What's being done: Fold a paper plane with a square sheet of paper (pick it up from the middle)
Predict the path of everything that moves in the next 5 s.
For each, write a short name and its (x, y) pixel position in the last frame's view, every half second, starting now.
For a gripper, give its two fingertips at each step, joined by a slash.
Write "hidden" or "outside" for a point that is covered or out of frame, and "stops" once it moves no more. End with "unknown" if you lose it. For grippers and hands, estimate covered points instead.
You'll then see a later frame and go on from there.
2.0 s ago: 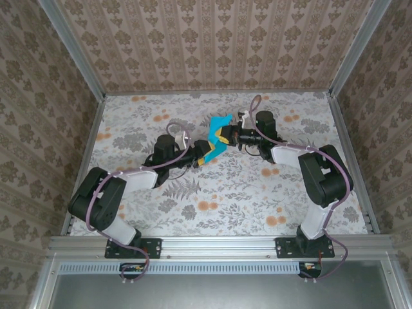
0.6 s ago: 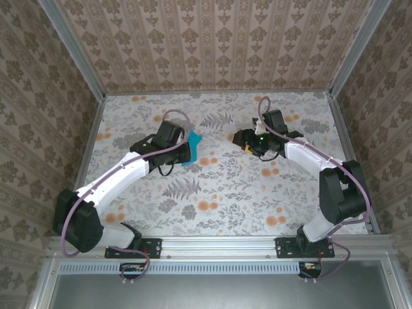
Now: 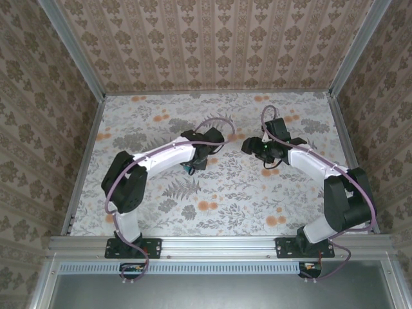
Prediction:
turquoise paper sheet: (196, 156) (200, 157) (197, 157) (197, 160) (203, 166) (204, 166) (205, 166) stops
robot's left gripper: (186, 161)/(192, 162) (185, 160)/(204, 159) (152, 170)/(172, 161) (151, 171)/(170, 161) (157, 170)/(175, 160) (172, 173)/(188, 163) (189, 176)/(196, 170) (193, 177)/(199, 173) (197, 176)/(201, 172) (202, 169)/(203, 167) (203, 170)/(203, 170)
robot's right gripper: (243, 149)/(255, 155) (237, 154)/(246, 158) (191, 165)/(198, 165) (197, 171)/(204, 170) (207, 180)/(213, 177) (205, 174)/(212, 172) (211, 171)/(216, 171) (213, 171)/(218, 172) (213, 170)/(218, 171) (213, 170)/(217, 171) (213, 168)/(223, 167)

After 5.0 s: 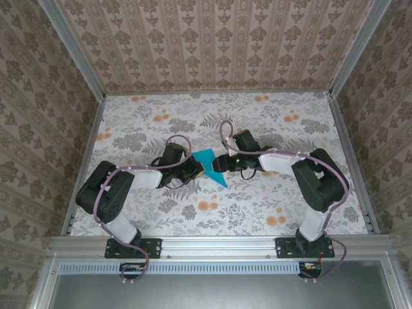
robot's left gripper: (203, 170)/(203, 170) (203, 170)/(203, 170) (203, 170)/(203, 170) (202, 170)/(203, 169) (187, 165)/(192, 158) (188, 167)/(193, 161) (203, 169)/(206, 166) (207, 168)/(209, 166) (210, 166)/(212, 164) (211, 167)/(212, 165) (211, 170)/(212, 169)
robot's right gripper: (213, 168)/(223, 167) (205, 181)/(215, 171) (206, 181)/(212, 172) (209, 176)/(211, 172) (211, 172)/(212, 172) (212, 170)/(212, 170) (213, 172)/(213, 172) stops

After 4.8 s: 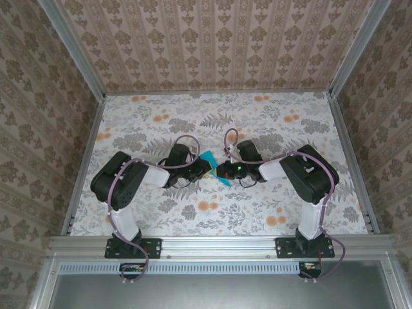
robot's right gripper: (215, 173)/(215, 173) (214, 174)/(218, 174) (217, 176)/(222, 176) (218, 179)/(222, 178) (220, 180)/(221, 179) (220, 179)/(220, 179) (219, 180)/(220, 180) (218, 179)/(221, 179) (221, 181)/(224, 182) stops

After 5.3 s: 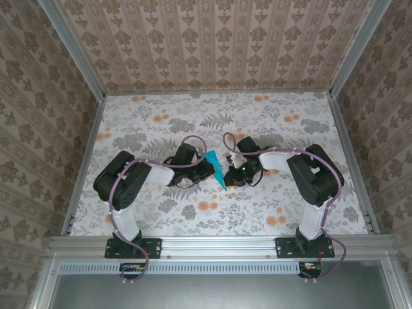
robot's left gripper: (214, 172)/(215, 172) (214, 173)/(215, 172) (214, 173)/(214, 172) (213, 173)/(213, 173) (213, 174)/(213, 174) (213, 173)/(213, 173) (211, 170)/(213, 169) (210, 167)/(213, 166) (209, 168)/(212, 167) (200, 162)/(203, 161) (190, 154)/(191, 153)
robot's right gripper: (224, 186)/(226, 186) (223, 175)/(226, 175) (218, 182)/(219, 182) (219, 183)/(219, 183) (228, 195)/(229, 195) (219, 180)/(219, 180) stops

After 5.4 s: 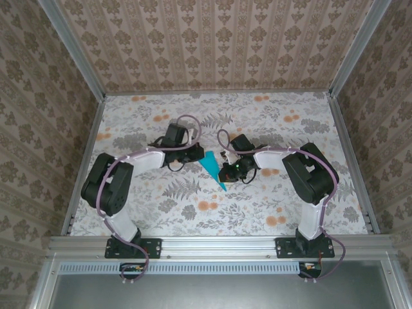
robot's left gripper: (203, 154)/(203, 154) (207, 164)/(207, 164) (196, 155)/(196, 155) (179, 148)/(185, 146) (196, 160)/(216, 161) (198, 165)/(217, 165) (203, 171)/(211, 168) (207, 169)/(207, 169) (214, 158)/(214, 158) (206, 162)/(206, 162) (193, 170)/(193, 170)
robot's right gripper: (220, 182)/(220, 182) (220, 182)/(220, 182) (220, 182)/(220, 182) (218, 176)/(224, 176) (235, 161)/(250, 163) (243, 159)/(260, 164) (242, 158)/(259, 164) (241, 158)/(258, 164) (243, 157)/(259, 162) (235, 159)/(249, 163) (210, 169)/(221, 168)

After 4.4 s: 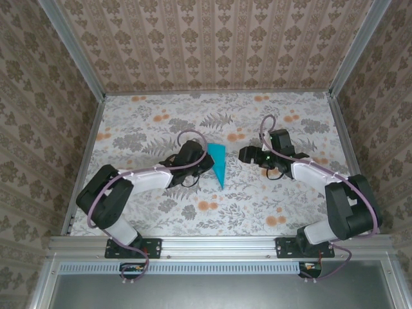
turquoise paper sheet: (217, 163) (209, 168) (203, 172) (203, 172) (203, 173) (202, 173) (210, 172) (220, 170) (230, 168) (226, 152) (223, 141)
robot's left gripper: (211, 161)/(211, 161) (194, 169)/(194, 169) (190, 174)/(190, 174) (190, 174)/(190, 174) (191, 174)/(191, 174) (190, 175)/(193, 173) (179, 178)/(190, 170) (172, 179)/(191, 168) (172, 179)/(191, 168) (167, 178)/(186, 168) (164, 177)/(183, 166)
robot's right gripper: (239, 155)/(253, 160) (217, 166)/(228, 166) (203, 179)/(215, 177) (201, 180)/(214, 179) (199, 181)/(210, 180) (201, 181)/(206, 180) (220, 174)/(221, 174) (231, 170)/(234, 169) (232, 173)/(235, 172) (225, 149)/(227, 149) (225, 146)/(228, 146)

